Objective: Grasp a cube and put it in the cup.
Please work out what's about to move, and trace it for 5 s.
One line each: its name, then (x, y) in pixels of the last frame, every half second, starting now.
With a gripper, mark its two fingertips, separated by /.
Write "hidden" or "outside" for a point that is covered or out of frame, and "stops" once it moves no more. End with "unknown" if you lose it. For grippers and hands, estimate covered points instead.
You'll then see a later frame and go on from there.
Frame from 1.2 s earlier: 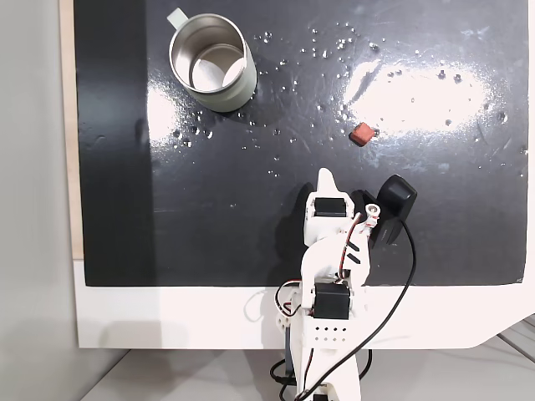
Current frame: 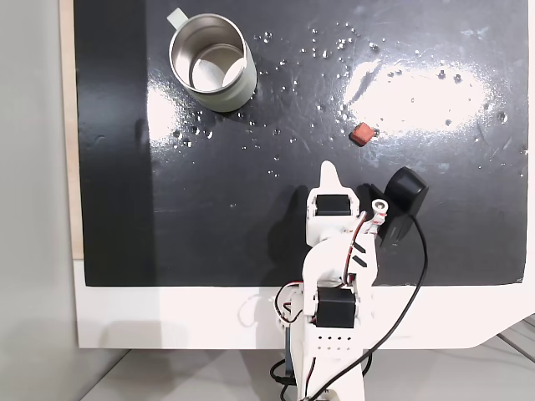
small red cube: (362, 134) hidden hidden hidden (362, 134) hidden hidden hidden hidden hidden (342, 105)
gripper: (330, 167)/(330, 167) (355, 136)/(355, 136) (361, 129)/(361, 129) (366, 135)/(366, 135) (364, 140)/(376, 127) (362, 140)/(380, 119) (354, 149)/(370, 129) (352, 151)/(366, 135) (353, 151)/(358, 144) (350, 135)/(356, 127) (341, 115)/(347, 105)

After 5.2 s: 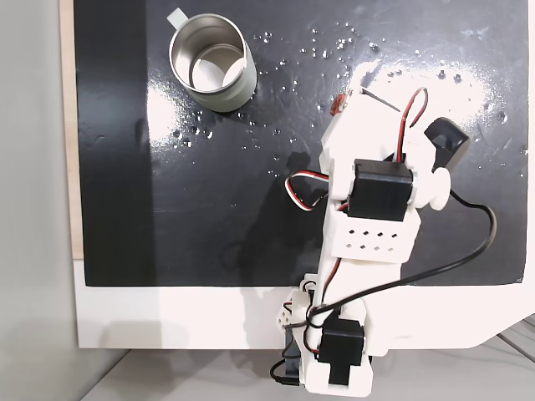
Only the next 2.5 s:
small red cube: (342, 105) (325, 91) hidden hidden hidden hidden
gripper: (343, 114)/(349, 104) (309, 78)/(314, 67) (248, 40)/(249, 28) (186, 60)/(184, 50) (194, 57)/(191, 37) (198, 58)/(193, 18)

